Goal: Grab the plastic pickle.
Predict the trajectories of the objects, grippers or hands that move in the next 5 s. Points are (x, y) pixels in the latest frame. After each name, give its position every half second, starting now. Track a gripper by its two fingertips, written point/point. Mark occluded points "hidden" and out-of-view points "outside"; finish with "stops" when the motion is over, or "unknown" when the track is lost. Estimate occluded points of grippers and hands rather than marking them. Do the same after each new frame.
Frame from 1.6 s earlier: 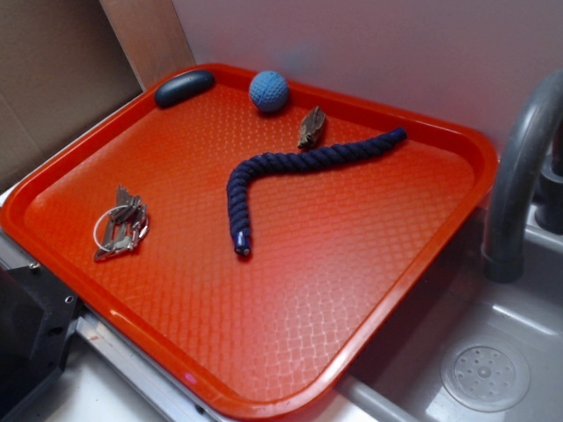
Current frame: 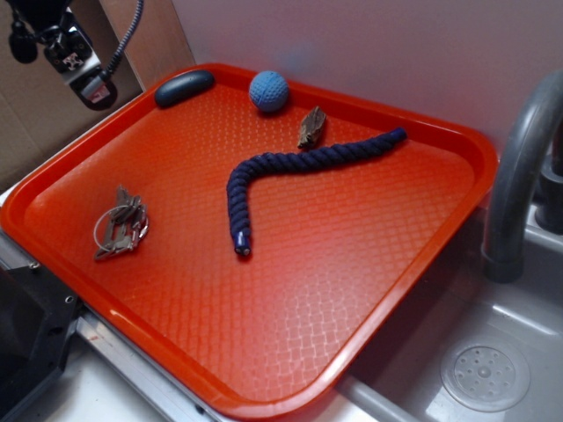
robot's right gripper: (99, 43)/(123, 78) (101, 43)/(124, 77) (138, 73)/(157, 104) (182, 66)/(198, 99) (205, 59)/(220, 93) (190, 57)/(206, 90) (165, 45)/(185, 77) (171, 55)/(190, 88) (182, 69)/(199, 103) (186, 73)/(203, 106) (192, 73)/(208, 108)

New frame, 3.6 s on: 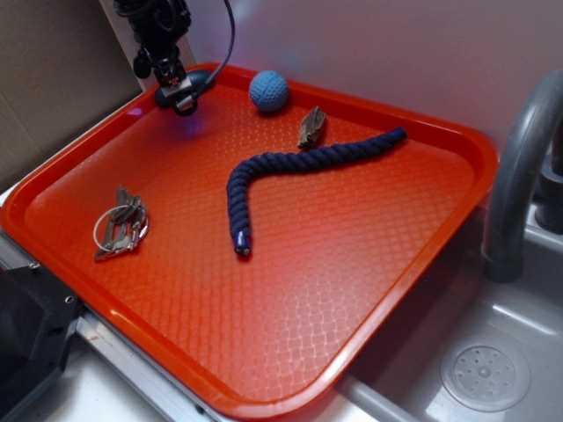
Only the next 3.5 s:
dark green plastic pickle: (185, 89) (189, 90) (192, 90) (196, 91) (199, 94) (202, 97) (188, 122) (141, 116)
robot's right gripper: (174, 59)/(192, 92) (185, 70)/(202, 104) (187, 73)/(204, 106) (192, 75)/(208, 109) (213, 92)/(220, 118) (215, 97)/(219, 119) (207, 113)/(209, 135) (157, 105)/(163, 128)

